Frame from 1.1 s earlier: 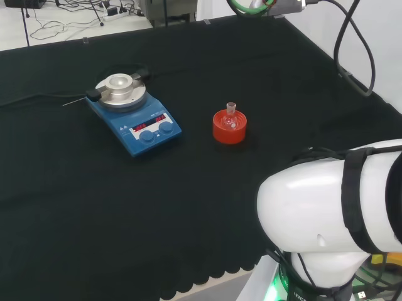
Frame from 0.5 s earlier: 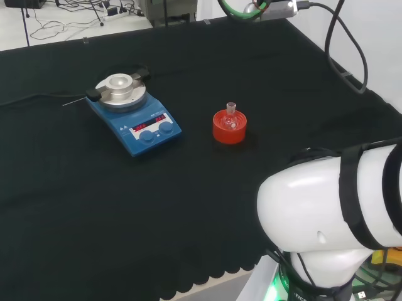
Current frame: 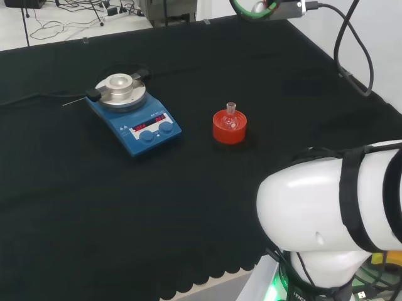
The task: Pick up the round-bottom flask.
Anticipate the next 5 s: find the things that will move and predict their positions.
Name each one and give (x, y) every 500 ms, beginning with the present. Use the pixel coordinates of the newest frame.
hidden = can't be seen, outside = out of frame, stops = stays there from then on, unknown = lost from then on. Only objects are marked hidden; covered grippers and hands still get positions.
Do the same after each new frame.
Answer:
robot's hand: outside outside (228, 37) (227, 75) (234, 83) (234, 102) (234, 106) (233, 109) stops

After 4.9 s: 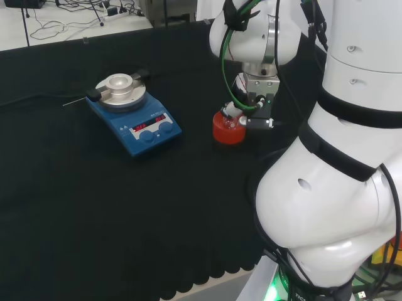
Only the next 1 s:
glass round-bottom flask: (231, 118) (230, 117) (231, 99)
robot's hand: (233, 109) (234, 108) (234, 92)

